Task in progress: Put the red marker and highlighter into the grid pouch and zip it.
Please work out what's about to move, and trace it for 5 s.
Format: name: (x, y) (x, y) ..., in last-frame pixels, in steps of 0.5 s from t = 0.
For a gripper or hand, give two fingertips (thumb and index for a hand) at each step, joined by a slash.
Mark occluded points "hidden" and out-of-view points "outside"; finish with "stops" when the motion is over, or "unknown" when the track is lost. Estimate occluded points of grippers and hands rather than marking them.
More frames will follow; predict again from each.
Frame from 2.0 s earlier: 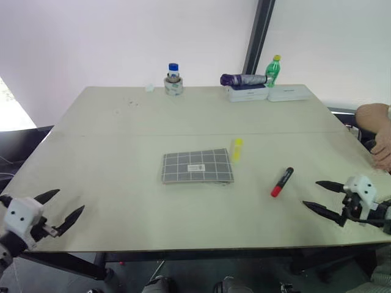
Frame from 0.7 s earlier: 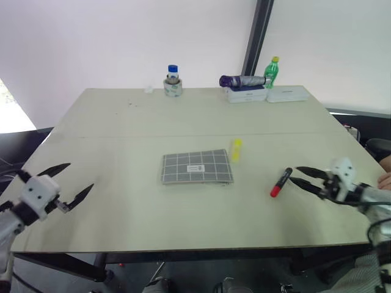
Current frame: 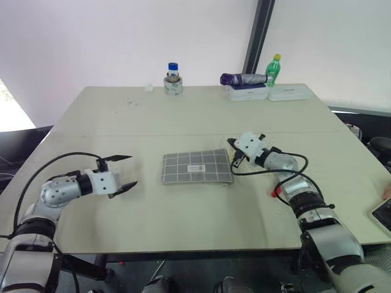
gray grid pouch: (197, 167) (193, 167) (187, 170) (183, 171) (180, 168) (175, 148) (173, 147) (174, 147) (175, 148) (179, 154) (184, 162)
left gripper: (133, 156)/(138, 181) (144, 156)/(148, 181) (153, 160)/(154, 187) (163, 173)/(161, 190) (162, 175)/(159, 182) (148, 156)/(149, 162) (149, 155)/(150, 160) (151, 155)/(151, 161) (153, 154)/(153, 161) (158, 159)/(159, 165) (164, 164)/(166, 169)
right gripper: (227, 139)/(227, 141) (225, 159)/(224, 161) (217, 153)/(216, 156) (212, 152)/(212, 155) (207, 141)/(205, 144) (220, 135)/(206, 149) (211, 141)/(194, 157) (209, 146)/(191, 158) (202, 153)/(196, 157) (186, 163)/(184, 166) (165, 170)/(164, 173)
human hand: (386, 191)/(382, 197) outside outside outside outside (385, 258)/(387, 273) (385, 258)/(387, 273) (386, 258)/(388, 272) (387, 258)/(389, 271) outside (388, 253)/(388, 266)

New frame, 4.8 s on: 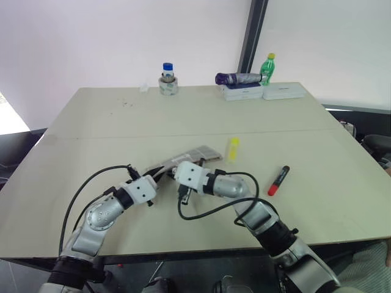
gray grid pouch: (184, 161) (185, 164) (184, 168) (188, 169) (182, 159) (173, 149) (164, 151) (163, 153) (164, 153) (166, 154) (167, 154)
left gripper: (164, 165)/(166, 171) (164, 161)/(166, 166) (166, 168)/(168, 173) (172, 173)/(172, 180) (164, 165)/(164, 172) (153, 157)/(153, 164) (145, 159)/(146, 166) (145, 161)/(146, 168) (145, 162)/(146, 169) (148, 163)/(148, 170) (149, 162)/(149, 170)
right gripper: (168, 170)/(167, 172) (160, 171)/(159, 174) (159, 178)/(159, 181) (162, 184)/(161, 186) (181, 170)/(179, 182) (208, 150)/(202, 168) (239, 134)/(221, 141) (256, 143)/(233, 150) (272, 156)/(247, 162) (251, 143)/(229, 147) (239, 150)/(222, 151)

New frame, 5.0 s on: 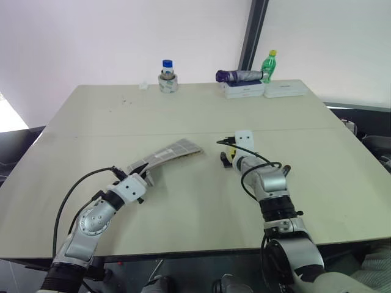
gray grid pouch: (167, 154) (167, 153) (169, 151) (173, 151) (182, 159) (186, 164) (181, 160) (180, 157) stops
yellow highlighter: (233, 150) (225, 135) (213, 147) (203, 159) (198, 165) (194, 166) hidden hidden hidden hidden hidden
red and black marker: (279, 181) (279, 181) (279, 181) (279, 181) (279, 181) (281, 181) (284, 182) (284, 182) (283, 182) (278, 177) (235, 159)
left gripper: (149, 162)/(149, 170) (150, 161)/(150, 169) (151, 159)/(151, 166) (155, 159)/(155, 167) (166, 166)/(164, 174) (172, 167)/(170, 175) (165, 162)/(164, 170) stops
right gripper: (238, 151)/(222, 153) (230, 142)/(223, 144) (221, 151)/(216, 157) (212, 159)/(207, 168) (198, 163)/(194, 171) (190, 158)/(189, 180) (236, 167)/(222, 186) (278, 181)/(252, 187) (285, 180)/(263, 181) (280, 176)/(271, 177) (236, 158)/(233, 161)

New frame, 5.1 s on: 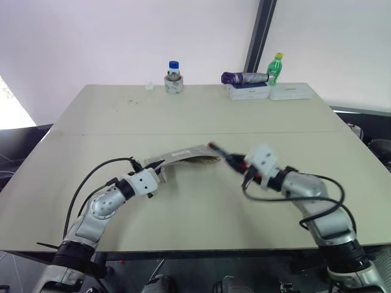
gray grid pouch: (183, 157) (185, 157) (191, 158) (192, 160) (197, 157) (200, 162) (200, 162) (199, 162) (192, 167) (185, 172) (182, 175)
red and black marker: (227, 156) (206, 162) (200, 162) (197, 163) (200, 159) hidden hidden hidden hidden hidden hidden
left gripper: (166, 159)/(164, 167) (166, 161)/(165, 168) (175, 164)/(173, 172) (175, 165)/(173, 172) (179, 157)/(178, 165) (184, 156)/(183, 164) (184, 157)/(183, 164) (183, 158)/(181, 166) (161, 167)/(167, 179) (139, 175)/(152, 192) (119, 181)/(136, 199)
right gripper: (227, 154)/(225, 158) (213, 164)/(212, 167) (189, 159)/(188, 164) (197, 146)/(195, 168) (196, 160)/(188, 184) (188, 172)/(177, 188) (181, 174)/(176, 184) (179, 176)/(177, 179) (211, 171)/(205, 181) (242, 167)/(233, 183) (256, 164)/(246, 184)

